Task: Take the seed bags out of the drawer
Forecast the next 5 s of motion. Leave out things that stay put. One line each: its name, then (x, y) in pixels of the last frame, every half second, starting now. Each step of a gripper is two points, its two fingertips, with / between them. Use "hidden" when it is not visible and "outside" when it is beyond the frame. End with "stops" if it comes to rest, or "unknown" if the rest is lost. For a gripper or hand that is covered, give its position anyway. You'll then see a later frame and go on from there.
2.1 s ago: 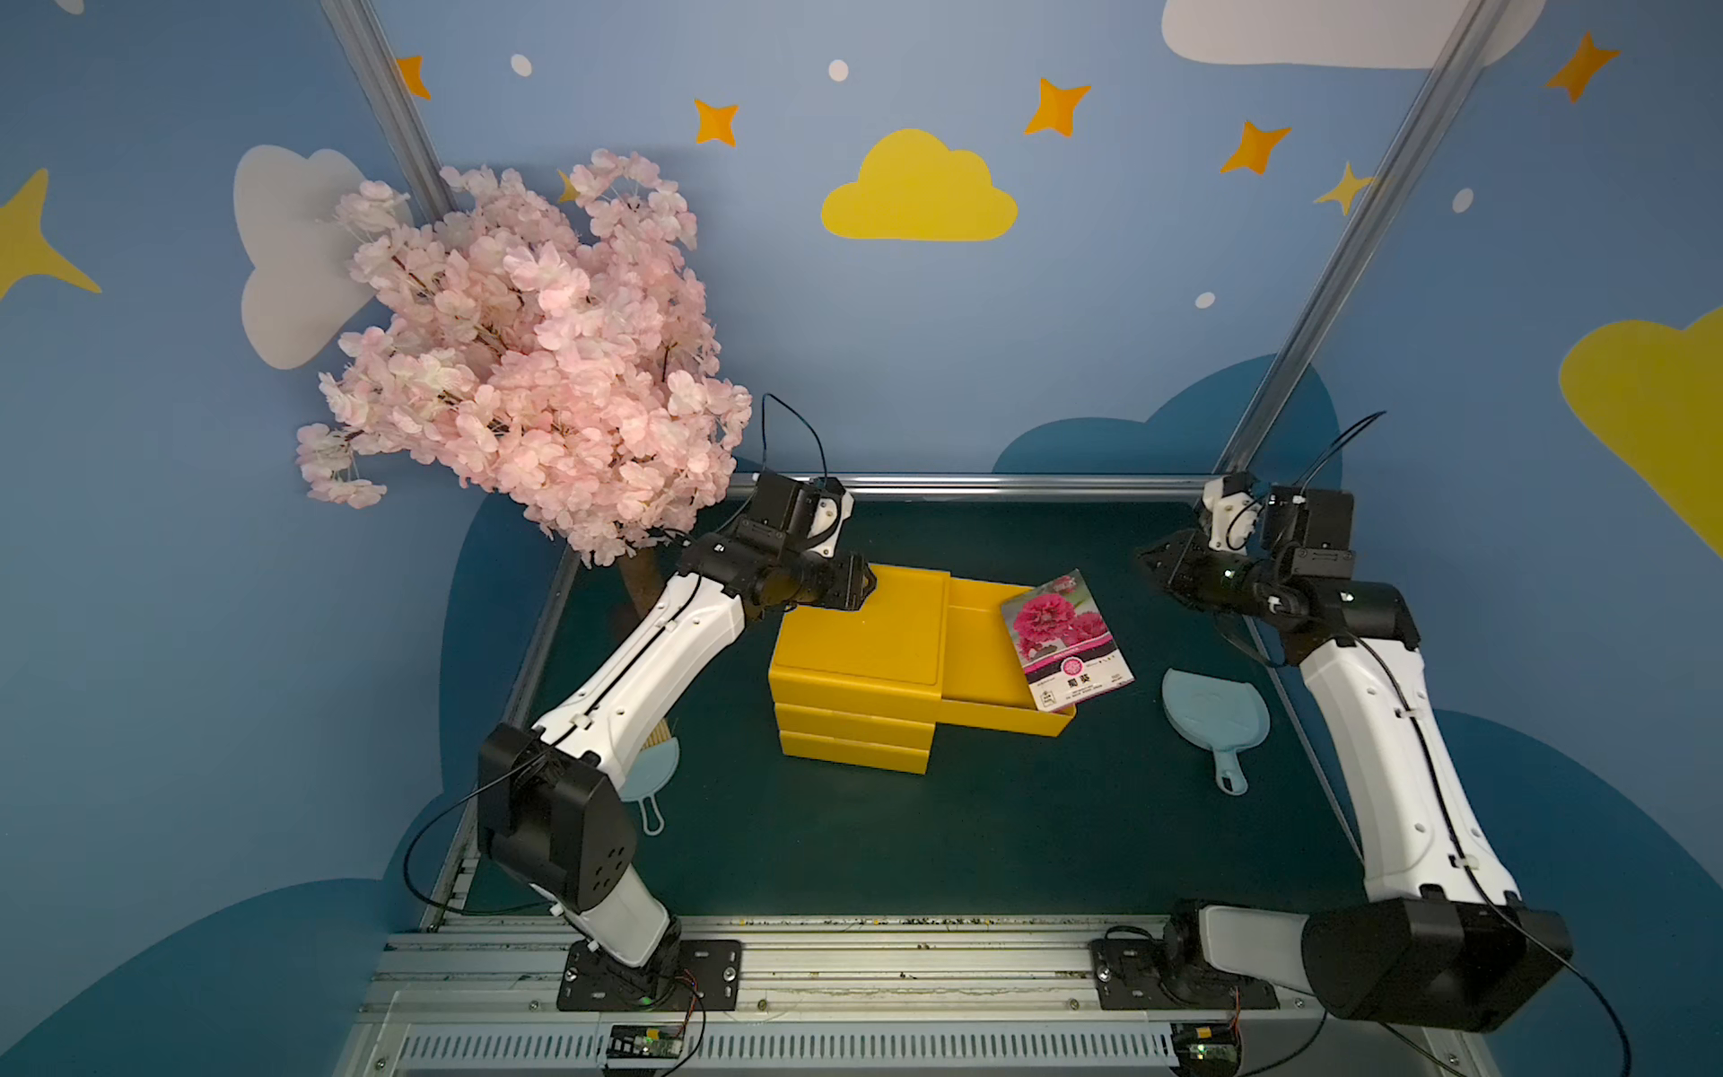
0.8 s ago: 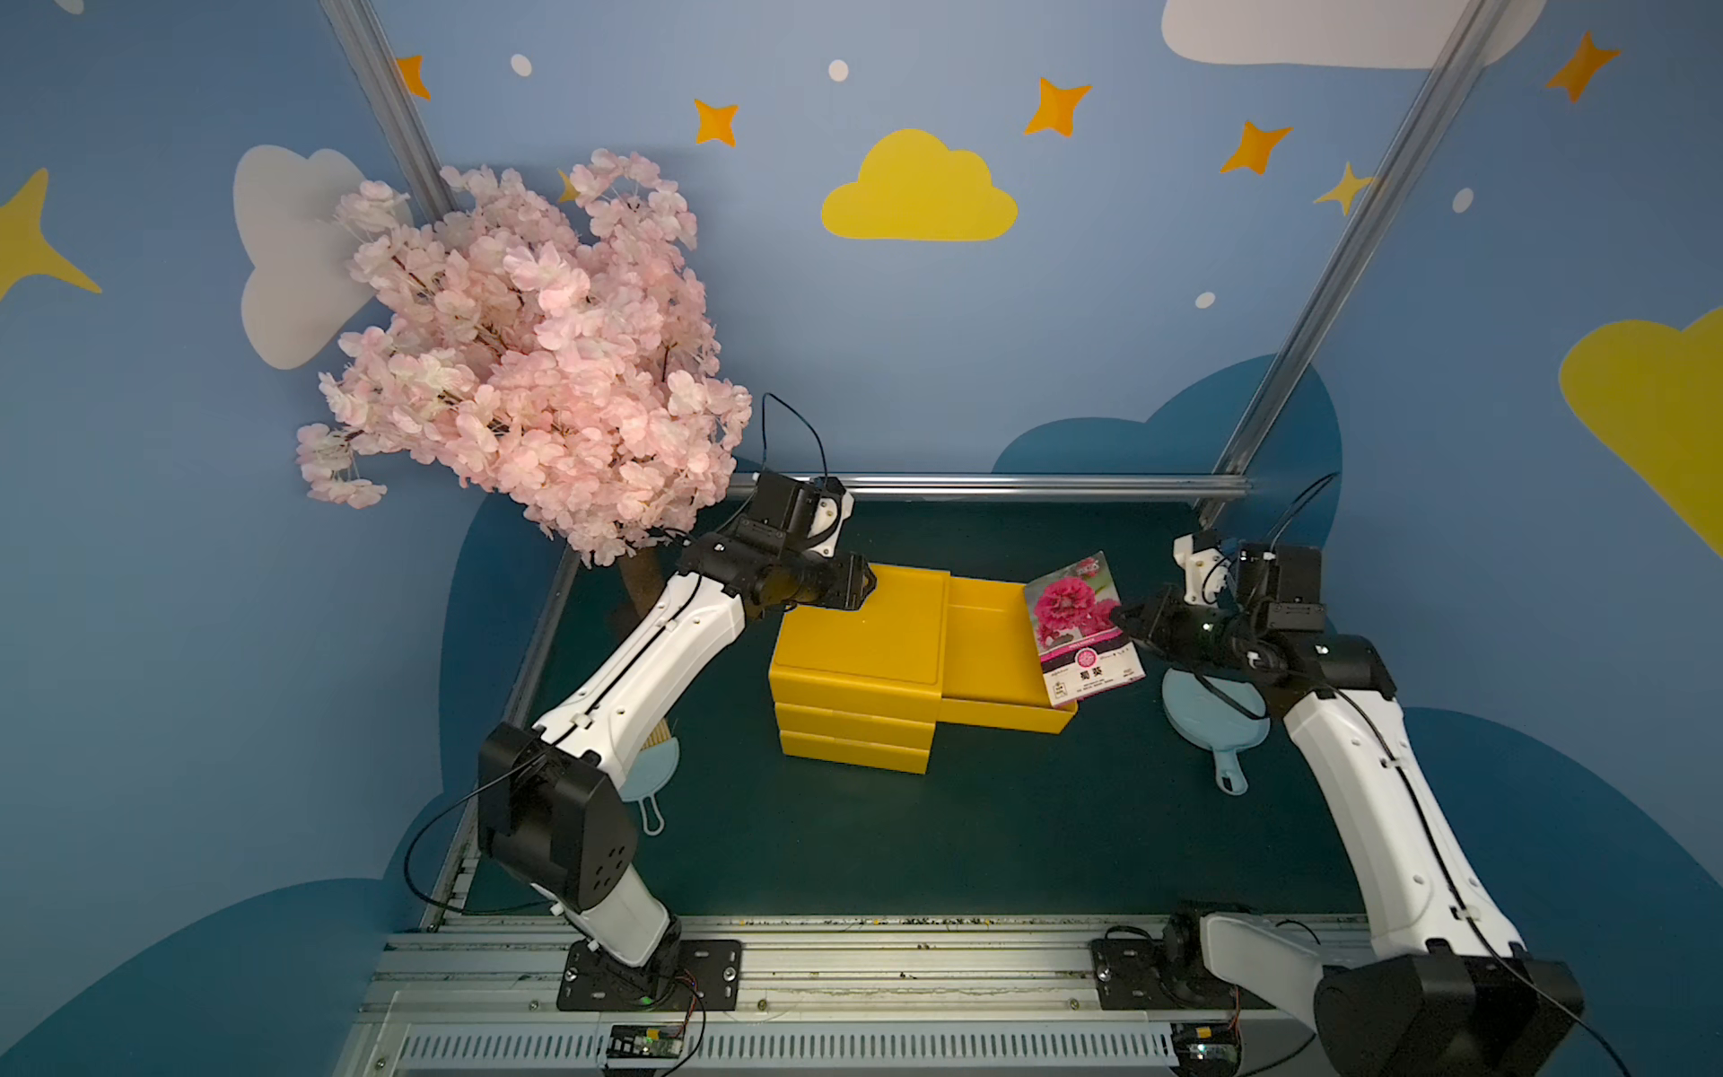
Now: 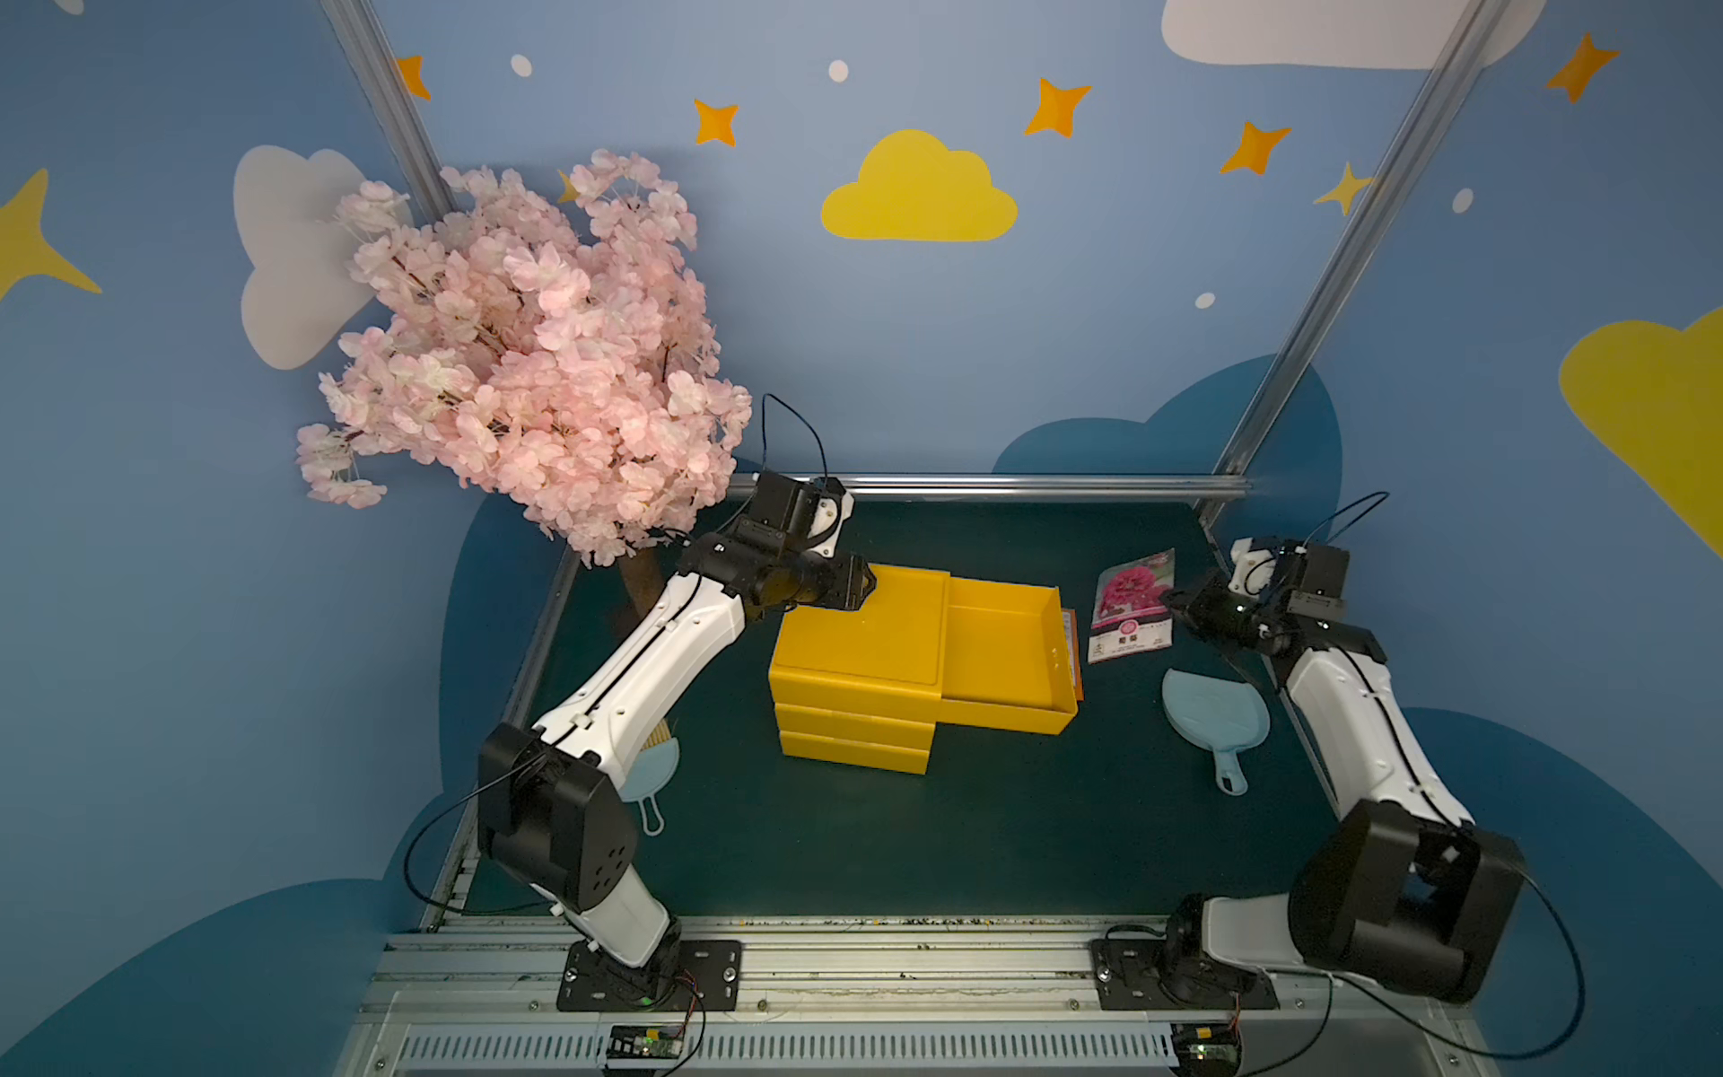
pink flower seed bag: (1133, 606) (1074, 633) (1070, 646) stops
first yellow drawer: (1007, 654) (1007, 654) (1007, 654) (1006, 655) (1002, 658) (984, 658) (935, 650) (886, 642) (870, 641) stops
right gripper: (1166, 598)/(1168, 606) (1096, 622)/(1098, 630) (1108, 625)/(1112, 638) (1112, 632)/(1117, 647) (1083, 652)/(1087, 665) (1052, 665)/(1055, 676) (1007, 652)/(1010, 663) (963, 630)/(966, 640) (962, 637)/(966, 647) (974, 656)/(978, 669) (959, 659)/(960, 678)

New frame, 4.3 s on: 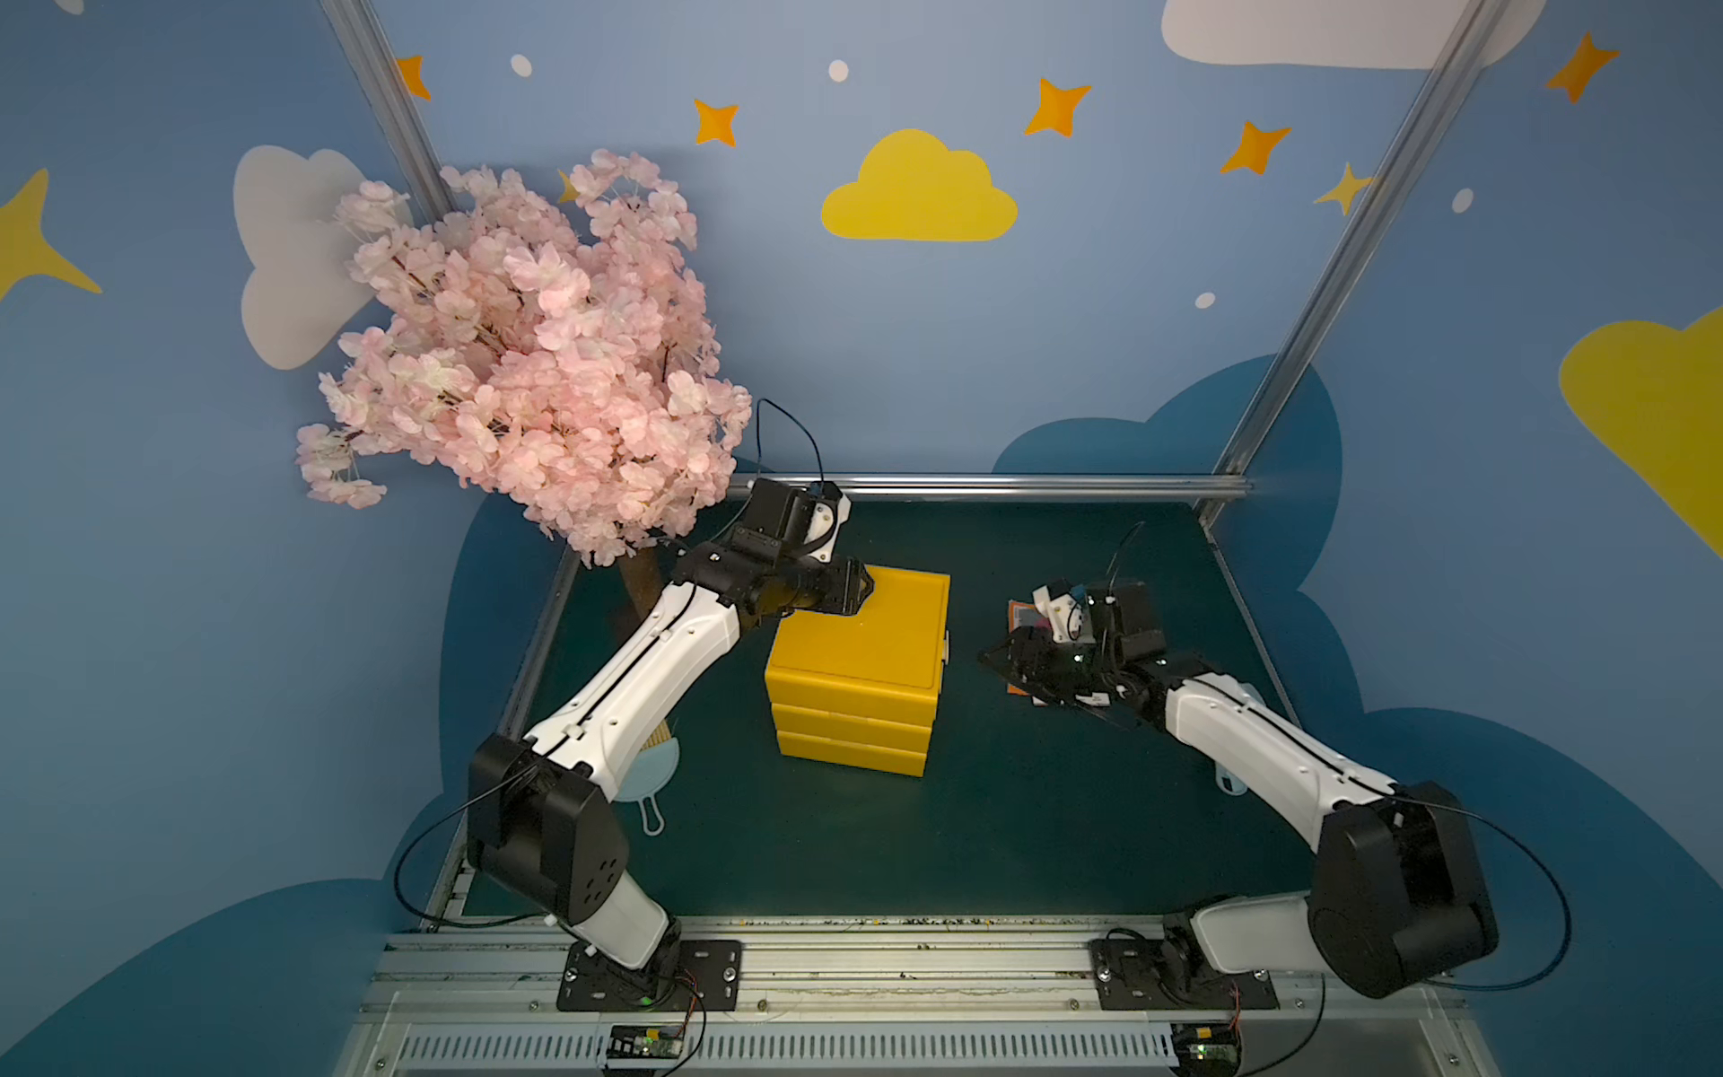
second yellow drawer: hidden hidden hidden hidden hidden hidden (875, 676) (886, 677) (904, 680) (920, 683) (936, 686)
right gripper: (980, 654)/(985, 665) (965, 658)/(967, 674) (951, 661)/(949, 683) (944, 665)/(941, 688) (943, 669)/(940, 691) (941, 674)/(940, 690) (941, 679)/(941, 689) (952, 683)/(952, 691) (968, 686)/(968, 694) (983, 689)/(983, 697) (998, 691)/(998, 699)

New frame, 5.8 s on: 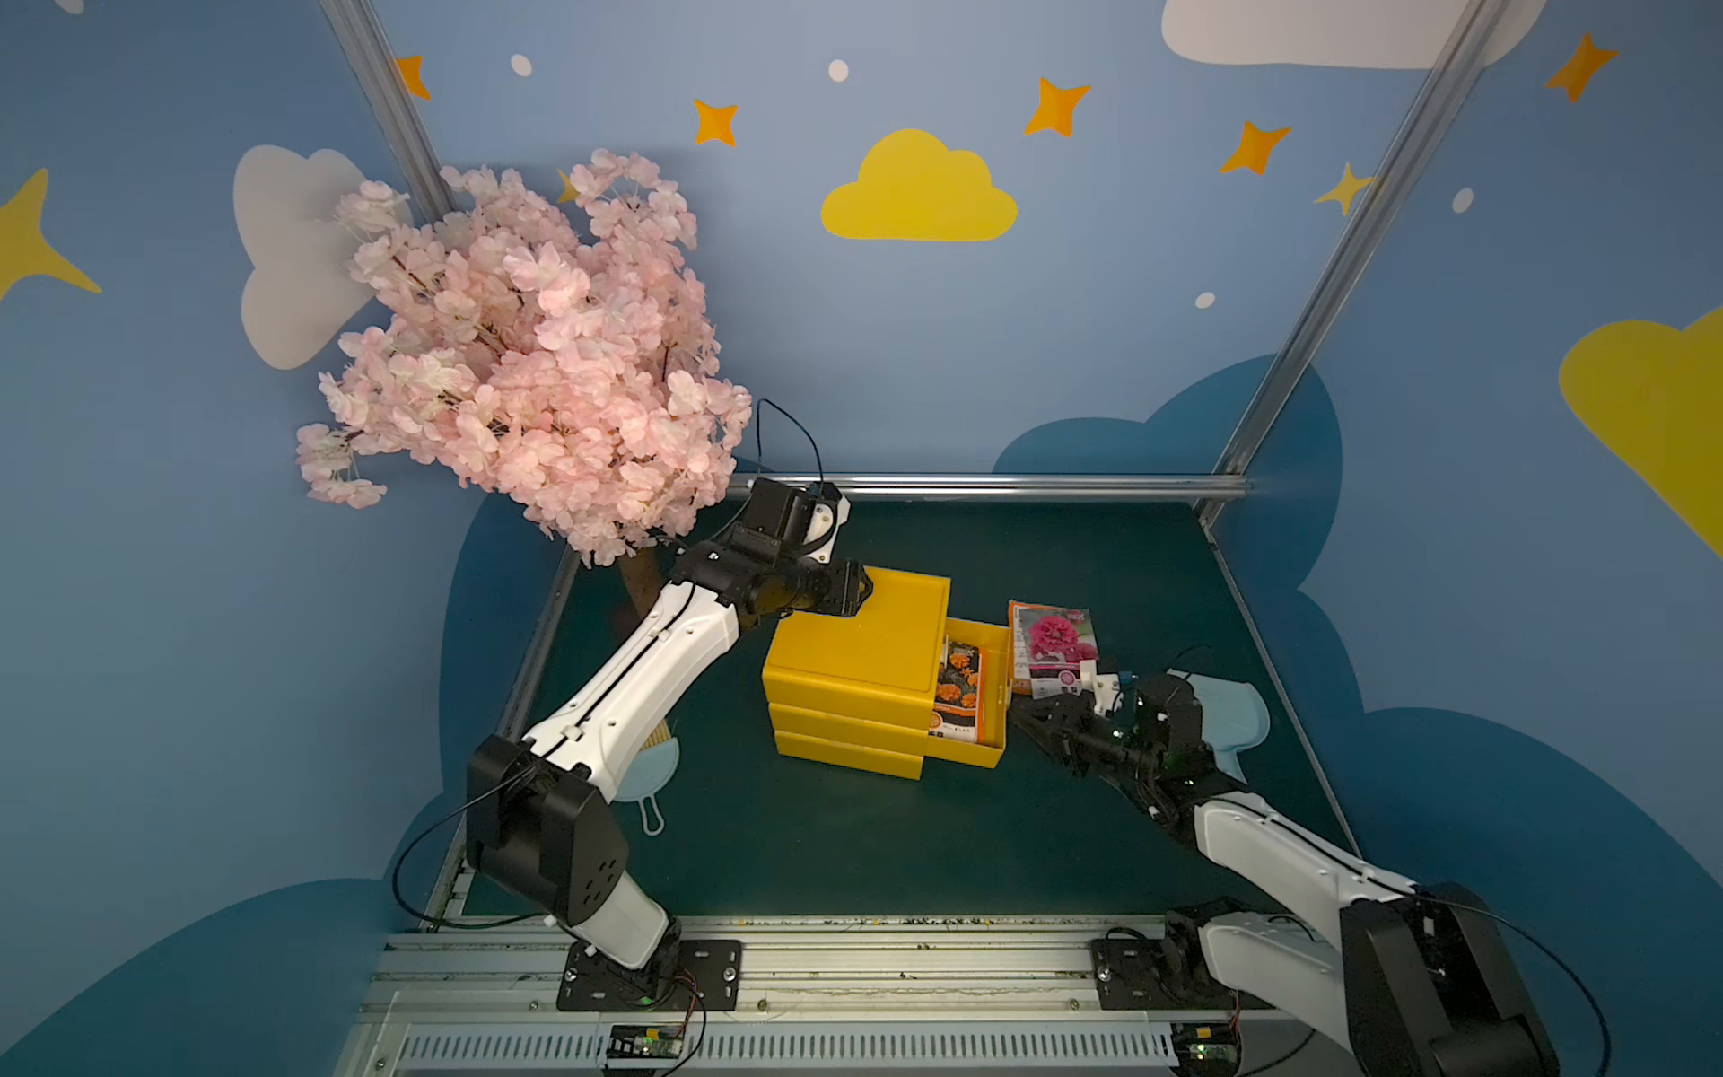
right gripper: (1010, 705)/(1010, 719) (1012, 703)/(1012, 719) (1014, 695)/(1015, 710) (1022, 674)/(1024, 686) (1017, 658)/(1019, 668) (993, 639)/(996, 650) (973, 642)/(976, 657) (961, 648)/(965, 664) (975, 651)/(979, 665) (987, 659)/(990, 669) (999, 670)/(1002, 678)

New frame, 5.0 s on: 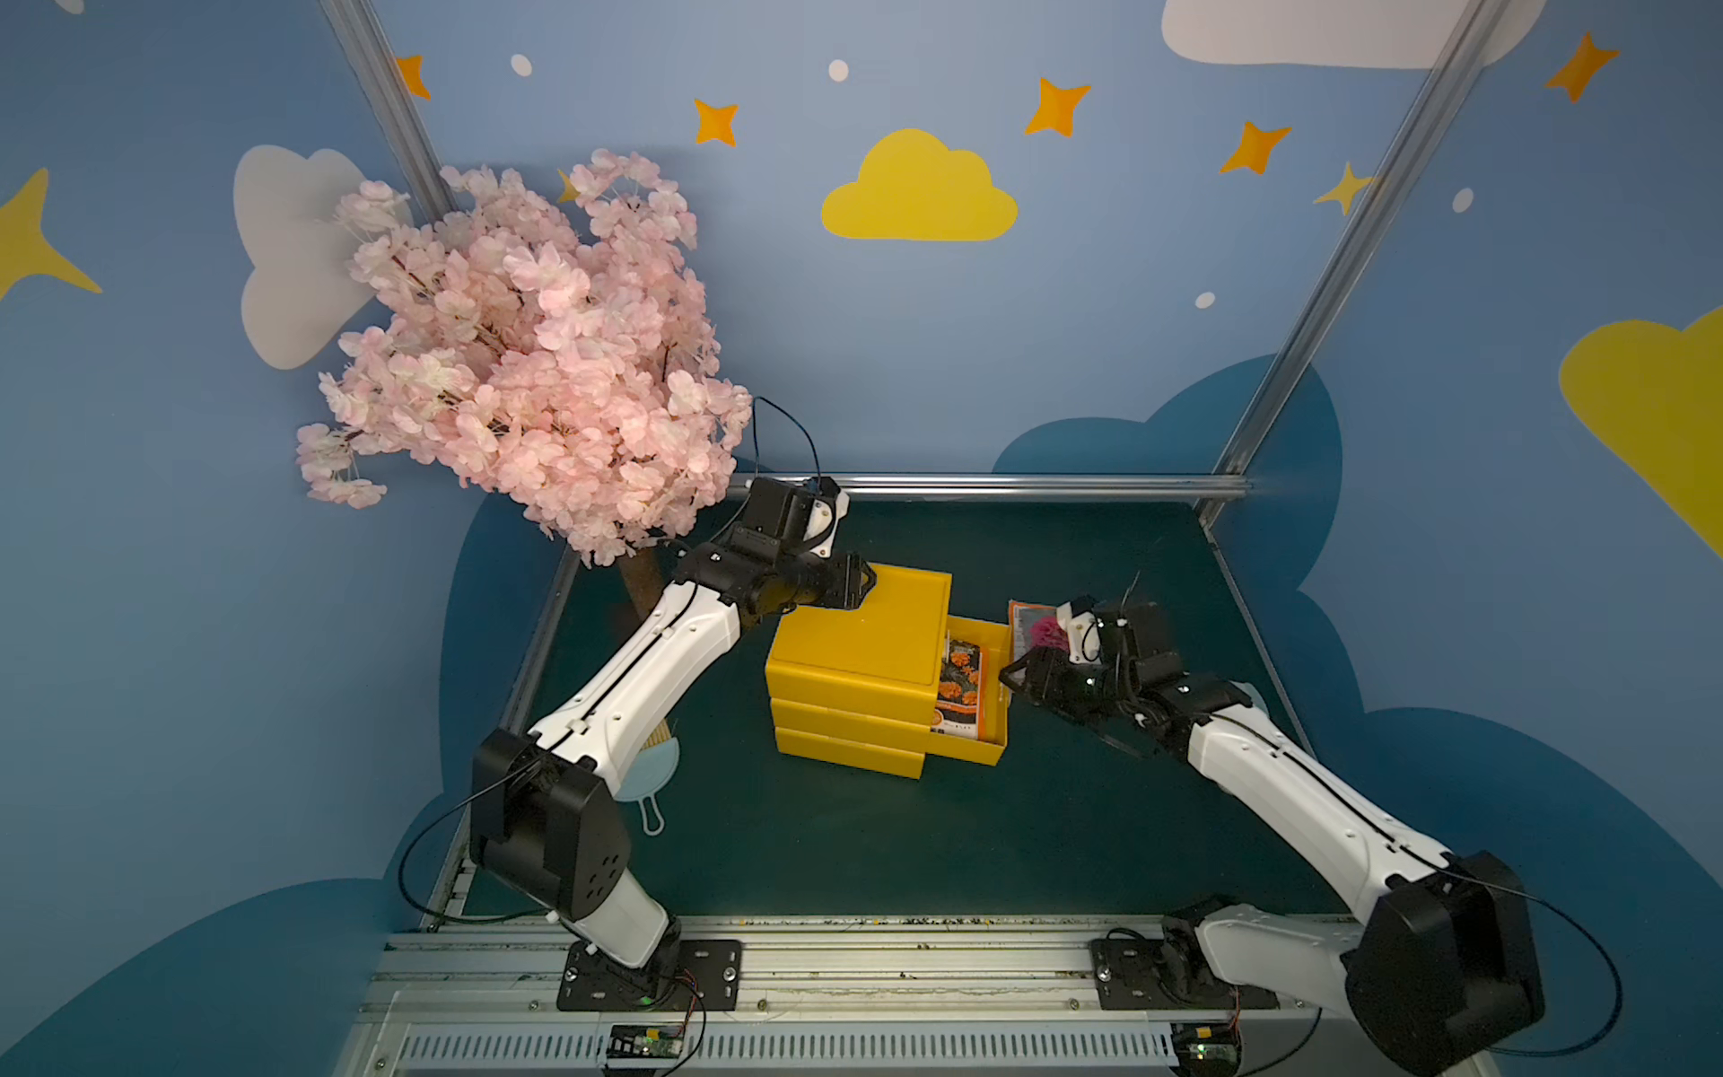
second yellow drawer: (948, 687) (948, 687) (948, 687) (950, 684) (955, 679) (960, 675) (965, 672) (970, 670) stops
right gripper: (999, 670)/(1002, 679) (993, 646)/(996, 657) (999, 646)/(1004, 657) (999, 652)/(1007, 662) (999, 647)/(1009, 654) (1000, 642)/(1011, 647) (1003, 637)/(1014, 643) (1007, 634)/(1018, 639) (1014, 633)/(1024, 638) stops

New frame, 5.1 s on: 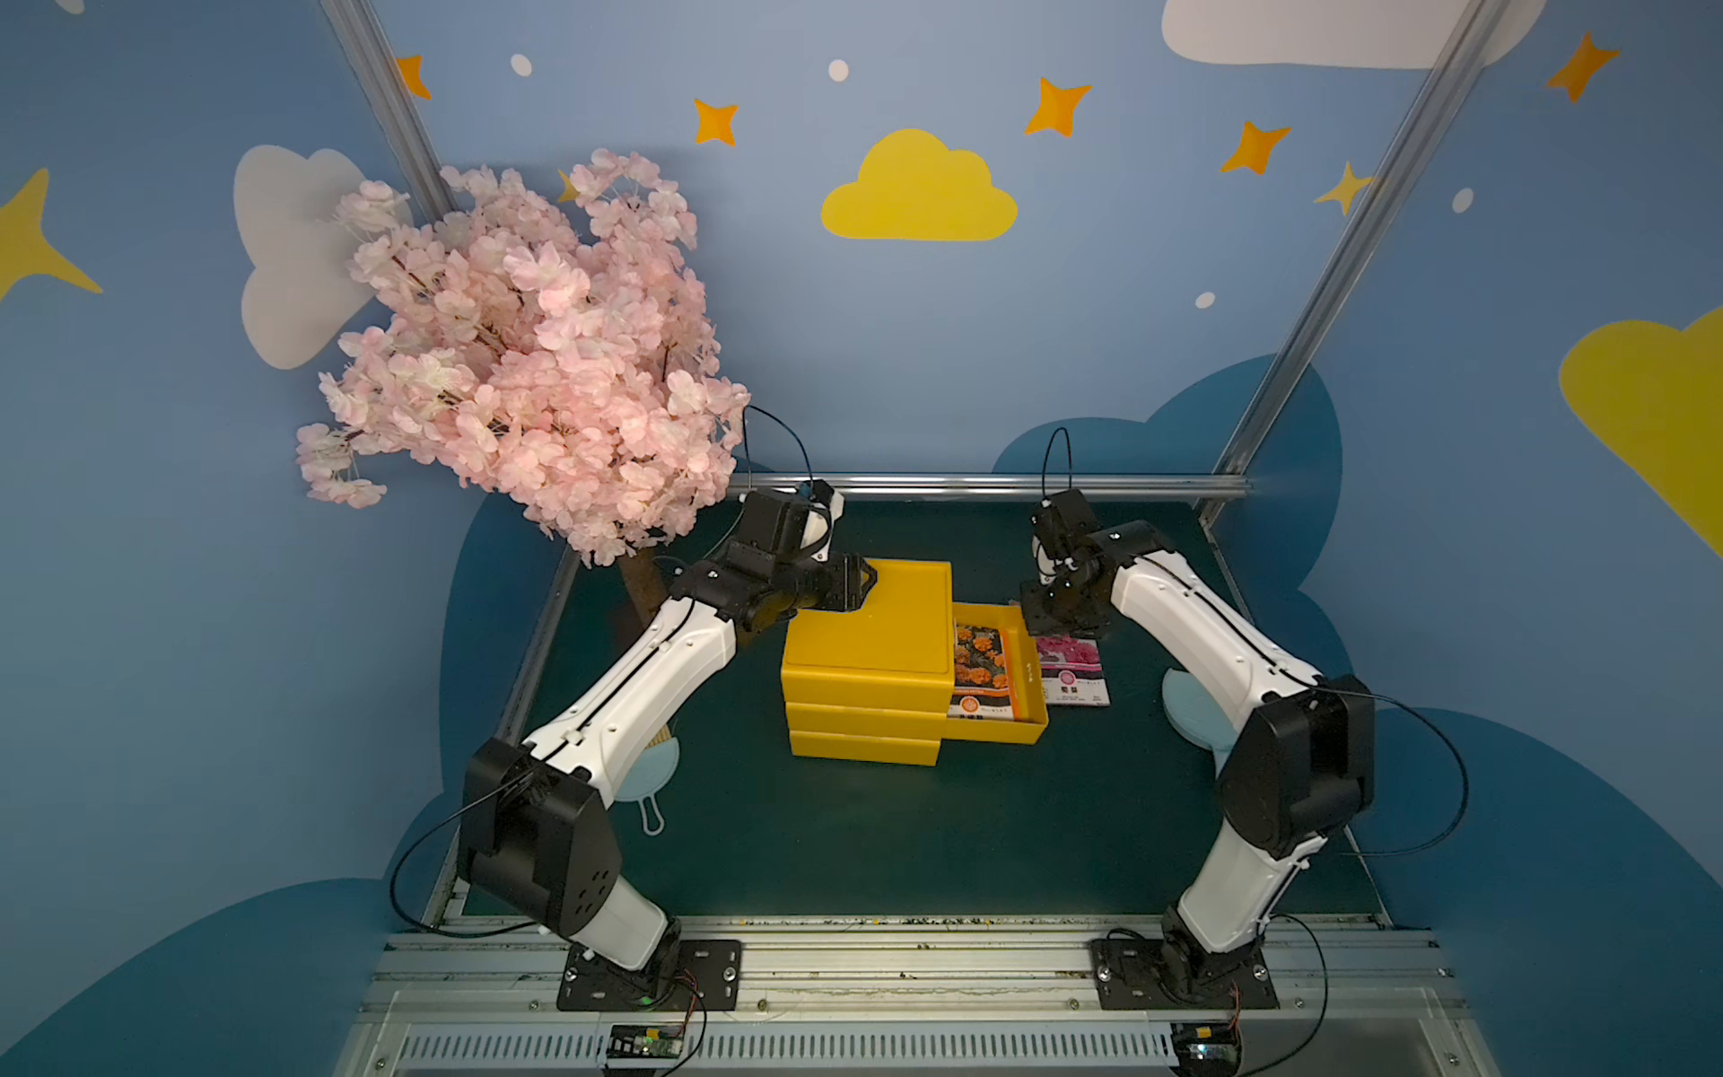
orange flower seed bag: (975, 673) (975, 673) (975, 673) (975, 673) (975, 673) (970, 672) (965, 671) (973, 667) (993, 657) (1050, 637) (1125, 614)
right gripper: (1028, 630)/(1039, 635) (1005, 639)/(1017, 646) (984, 652)/(998, 660) (974, 658)/(987, 665) (963, 664)/(977, 669) (969, 660)/(979, 666) (978, 653)/(984, 661) (989, 643)/(994, 651) (1016, 627)/(1021, 635) (1081, 610)/(1085, 618) (1163, 595)/(1166, 603)

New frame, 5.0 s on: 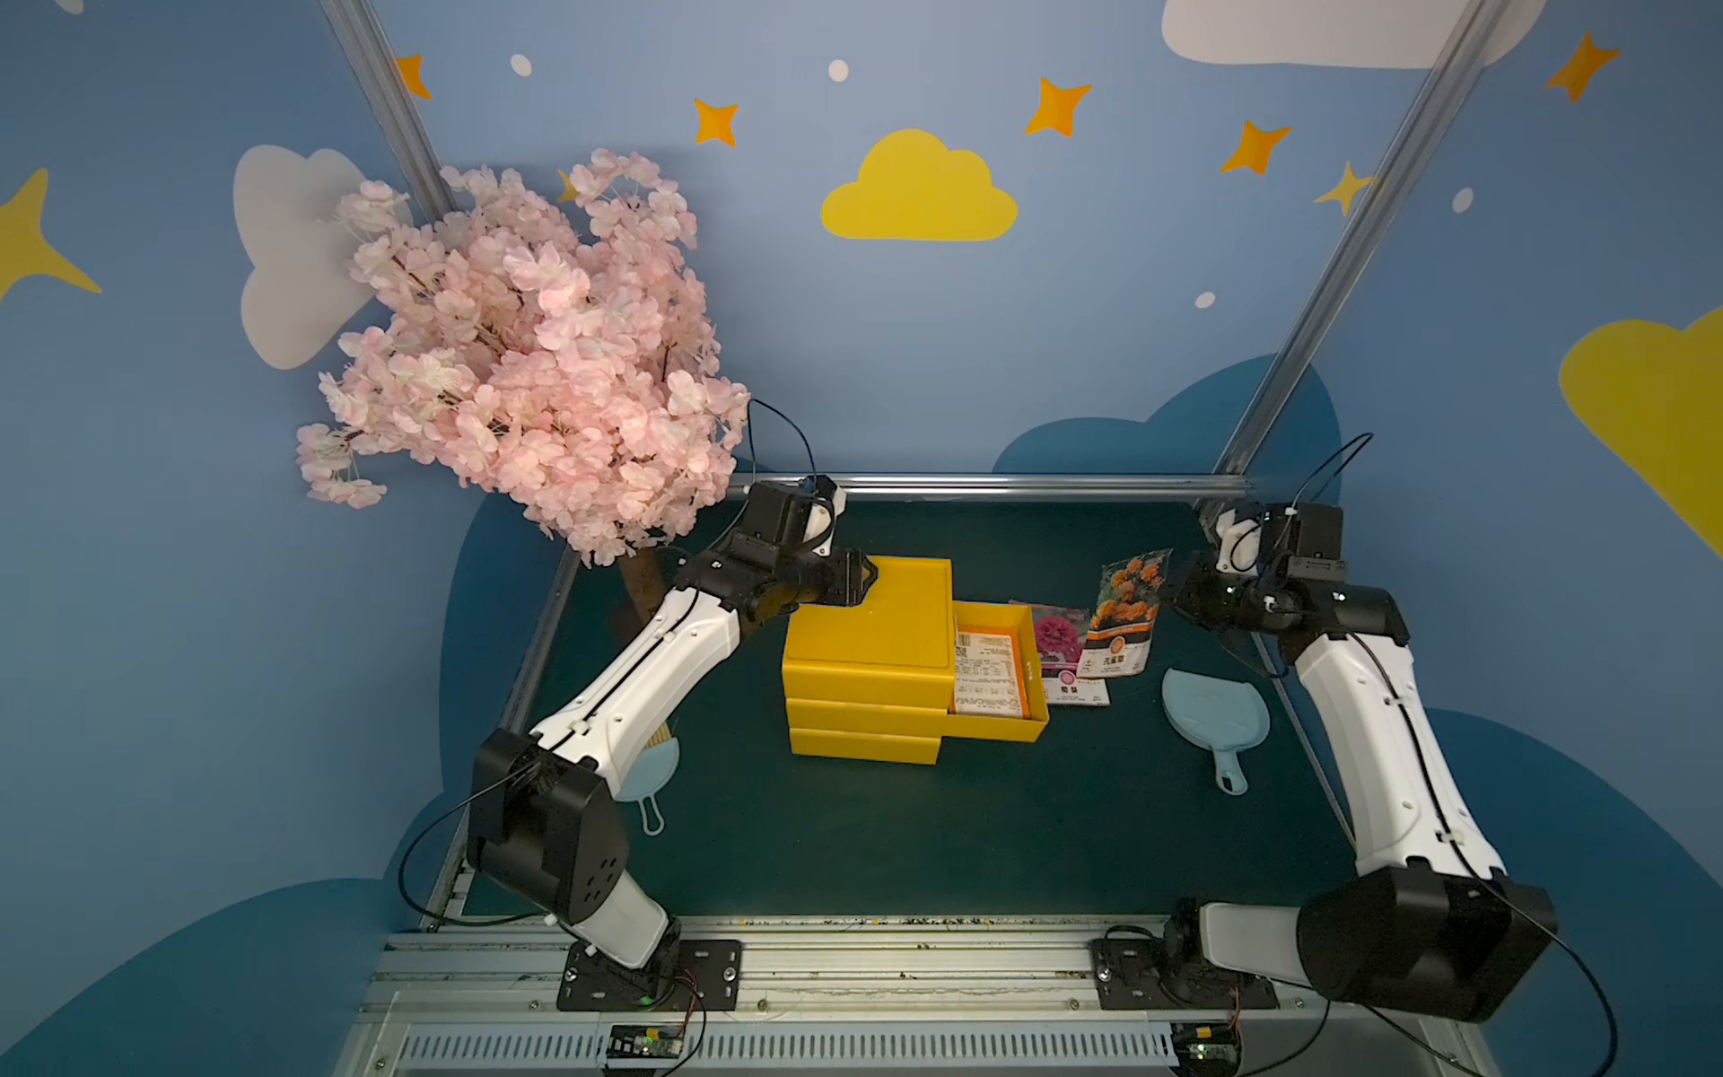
orange flower seed bag: (1125, 614) (1074, 662) (1096, 670) stops
right gripper: (1163, 595)/(1166, 603) (1109, 617)/(1115, 625) (1115, 622)/(1128, 638) (1066, 636)/(1080, 649) (1014, 651)/(1029, 661) (970, 662)/(986, 671) (961, 660)/(977, 672) (968, 661)/(983, 672) (989, 663)/(1003, 670) (984, 664)/(1000, 671) (968, 663)/(984, 672)

